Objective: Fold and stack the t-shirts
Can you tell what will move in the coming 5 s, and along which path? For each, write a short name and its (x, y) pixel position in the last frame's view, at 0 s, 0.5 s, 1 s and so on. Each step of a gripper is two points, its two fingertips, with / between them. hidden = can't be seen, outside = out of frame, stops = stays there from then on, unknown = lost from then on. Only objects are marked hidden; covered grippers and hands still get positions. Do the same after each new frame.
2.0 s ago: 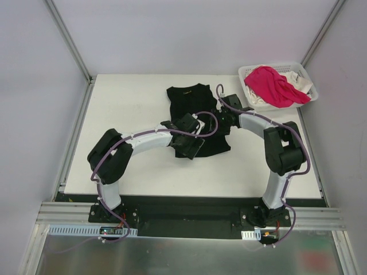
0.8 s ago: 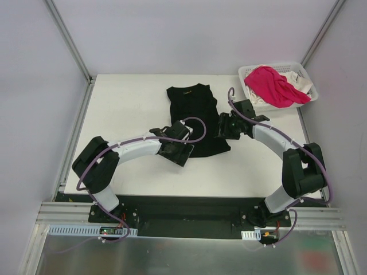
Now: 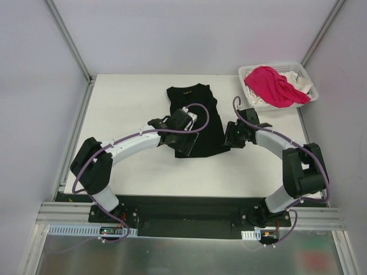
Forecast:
black t-shirt with daisy print: (197, 122) (197, 123) (201, 128) stops
robot's left gripper: (174, 145)/(189, 152) (172, 143)/(187, 151) (170, 142)/(185, 150) (167, 150)/(182, 157) (173, 164)/(187, 171) (180, 158)/(193, 165) (179, 159)/(192, 166) (177, 156)/(191, 162) (182, 157)/(194, 161) (177, 161)/(190, 164) (178, 163)/(190, 166)
robot's right gripper: (222, 144)/(228, 146) (225, 147)/(225, 147) (228, 153)/(228, 153) (227, 154)/(233, 155) (224, 154)/(230, 155) (223, 153)/(229, 155) stops

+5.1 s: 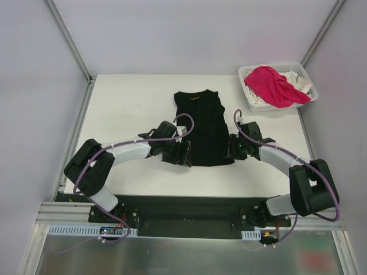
black t-shirt with daisy print: (202, 129) (202, 129) (202, 129) (203, 129) (203, 129) (203, 129) (203, 127) (200, 119) (198, 109) (196, 103) (194, 94)
robot's left gripper: (178, 163)/(191, 165) (179, 161)/(192, 163) (180, 162)/(192, 164) (184, 161)/(187, 162) (186, 161)/(186, 161) (186, 161)/(186, 161) (185, 154)/(185, 154) (183, 143)/(183, 143) (178, 111)/(178, 111) (176, 106)/(176, 106) (172, 88)/(172, 88)
robot's right gripper: (223, 156)/(229, 157) (227, 154)/(233, 156) (228, 157)/(233, 159) (230, 158)/(230, 158) (230, 158)/(230, 158) (229, 158)/(229, 158) (229, 154)/(229, 154) (228, 138)/(228, 138) (225, 117)/(225, 117) (222, 98)/(222, 98) (221, 83)/(221, 83)

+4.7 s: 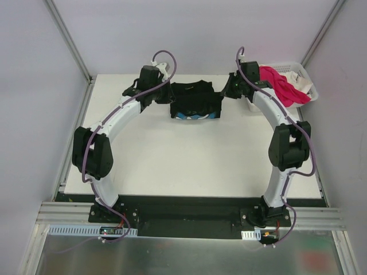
black t-shirt with daisy print: (195, 101) (194, 89) (193, 92) (190, 93) (190, 95) (188, 104) (190, 116) (192, 122) stops
robot's left gripper: (175, 99)/(175, 99) (171, 78)/(171, 78) (166, 78)/(166, 78) (164, 79)/(164, 79) (164, 82)/(164, 82) (159, 98)/(159, 98) (164, 123)/(164, 123) (164, 125)/(164, 125) (161, 126)/(161, 126) (164, 111)/(164, 111) (166, 105)/(166, 105)
robot's right gripper: (221, 93)/(221, 93) (221, 72)/(221, 72) (221, 75)/(221, 75) (216, 75)/(216, 75) (216, 80)/(216, 80) (220, 98)/(220, 98) (227, 118)/(227, 118) (228, 121)/(228, 121) (225, 126)/(225, 126) (222, 111)/(222, 111) (221, 105)/(221, 105)

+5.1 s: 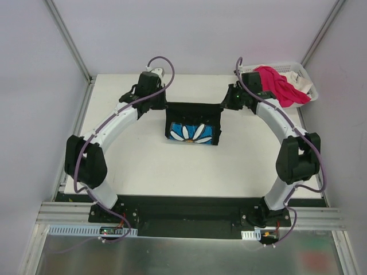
robot's left gripper: (166, 104)/(166, 104) (166, 104)/(166, 104) (163, 110)/(175, 109) (160, 106)/(175, 105) (158, 93)/(174, 93) (169, 110)/(183, 109) (173, 105)/(186, 104) (173, 108)/(186, 107) (175, 106)/(188, 106) (179, 112)/(191, 111) (179, 114)/(191, 113)
robot's right gripper: (221, 106)/(221, 106) (217, 107)/(217, 107) (218, 108)/(222, 109) (219, 106)/(223, 107) (214, 101)/(214, 101) (206, 111)/(206, 111) (206, 111)/(206, 111) (208, 109)/(208, 109) (208, 111)/(210, 111) (195, 116)/(197, 117) (193, 126)/(197, 127)

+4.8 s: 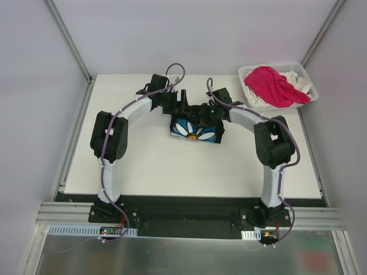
robot's left gripper: (179, 113)/(191, 112) (179, 116)/(191, 115) (178, 119)/(190, 118) (175, 116)/(188, 115) (179, 121)/(192, 121) (181, 131)/(193, 131) (181, 129)/(192, 128) (175, 110)/(188, 111) (172, 118)/(185, 119) stops
robot's right gripper: (194, 126)/(197, 127) (195, 125)/(199, 126) (200, 112)/(206, 114) (202, 115)/(210, 117) (204, 114)/(212, 116) (208, 112)/(216, 115) (209, 113)/(217, 115) (210, 129)/(218, 133) (216, 128)/(224, 132) (216, 124)/(223, 129) (218, 126)/(218, 126)

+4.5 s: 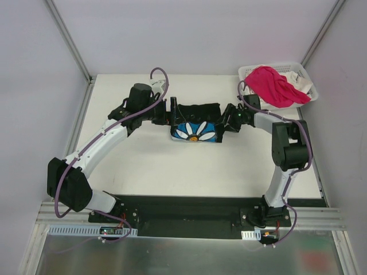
black t-shirt with daisy print: (197, 123) (201, 124) (204, 125) (209, 127) (225, 130) (240, 133) (247, 134) (247, 135) (248, 135) (250, 139) (255, 143)
robot's right gripper: (216, 124)/(223, 129) (218, 126)/(218, 126) (218, 128)/(218, 128) (232, 133)/(232, 133) (268, 138)/(268, 138) (263, 139)/(268, 144) (268, 127)/(275, 133) (253, 127)/(257, 130) (245, 123)/(248, 126) (244, 125)/(244, 125) (255, 139)/(255, 139)

